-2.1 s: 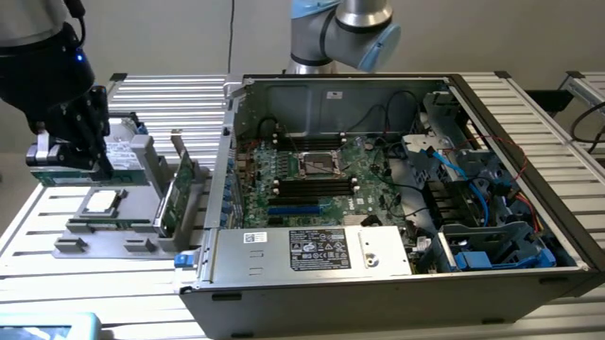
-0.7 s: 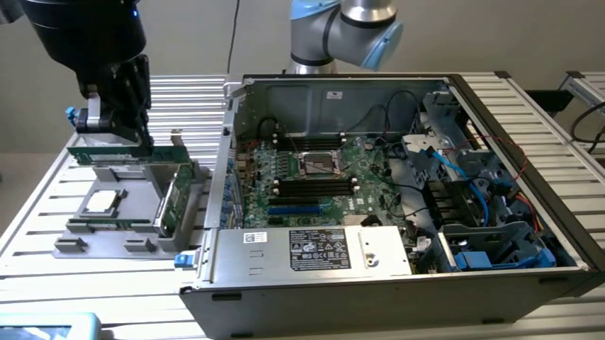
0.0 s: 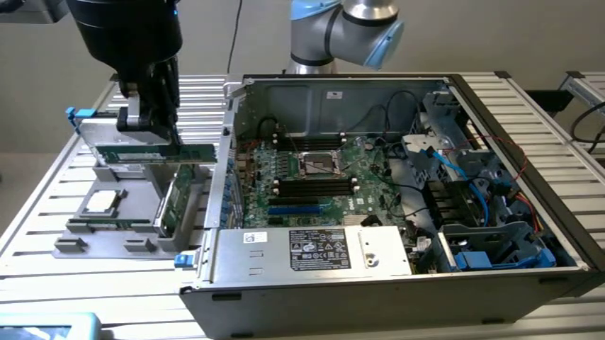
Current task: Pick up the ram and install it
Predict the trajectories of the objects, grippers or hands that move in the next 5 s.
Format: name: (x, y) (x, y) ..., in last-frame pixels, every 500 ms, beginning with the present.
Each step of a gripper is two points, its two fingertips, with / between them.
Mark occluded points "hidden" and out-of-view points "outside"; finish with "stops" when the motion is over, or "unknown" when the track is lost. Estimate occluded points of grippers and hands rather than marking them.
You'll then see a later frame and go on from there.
green RAM stick: (156, 154) (175, 152) (195, 151) (216, 150) (236, 149) (254, 150) (270, 150) (282, 148) (293, 146) (304, 144) (308, 141)
gripper: (173, 151)/(173, 153) (193, 149)/(192, 151) (212, 148)/(212, 150) (232, 148)/(232, 150) (251, 147)/(251, 149) (271, 148)/(271, 150) (289, 148)/(289, 150) (307, 148)/(307, 150) (315, 146)/(315, 148) (318, 142)/(318, 144) (320, 139)/(320, 140)

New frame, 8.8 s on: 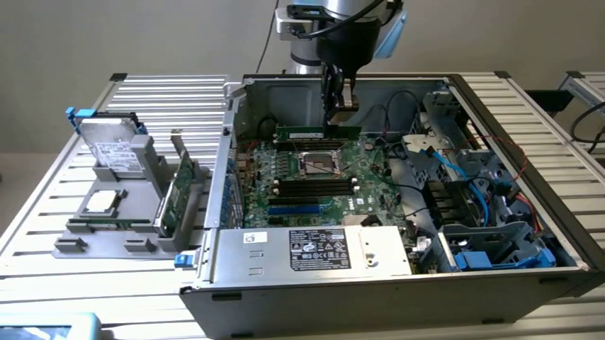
green RAM stick: (319, 134) (319, 135) (319, 136) (319, 137) (319, 138) (318, 140) (318, 144) (318, 148) (318, 152) (317, 155) (317, 158)
gripper: (329, 131)/(329, 133) (329, 131)/(329, 133) (329, 131)/(329, 133) (329, 133)/(329, 134) (329, 135)/(329, 136) (328, 138)/(329, 139) (328, 142)/(328, 144) (327, 147)/(328, 148) (327, 150)/(327, 152) (327, 154)/(327, 155) (326, 157)/(327, 159)

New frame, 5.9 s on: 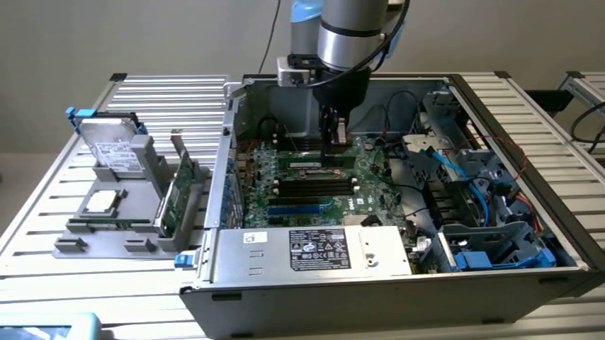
green RAM stick: (317, 163) (317, 166) (317, 168) (317, 170) (317, 171) (317, 172) stops
gripper: (326, 161)/(326, 163) (326, 164)/(326, 165) (326, 166)/(326, 167) (325, 168)/(326, 170) (325, 170)/(326, 171) (325, 170)/(326, 172) (325, 171)/(326, 172) stops

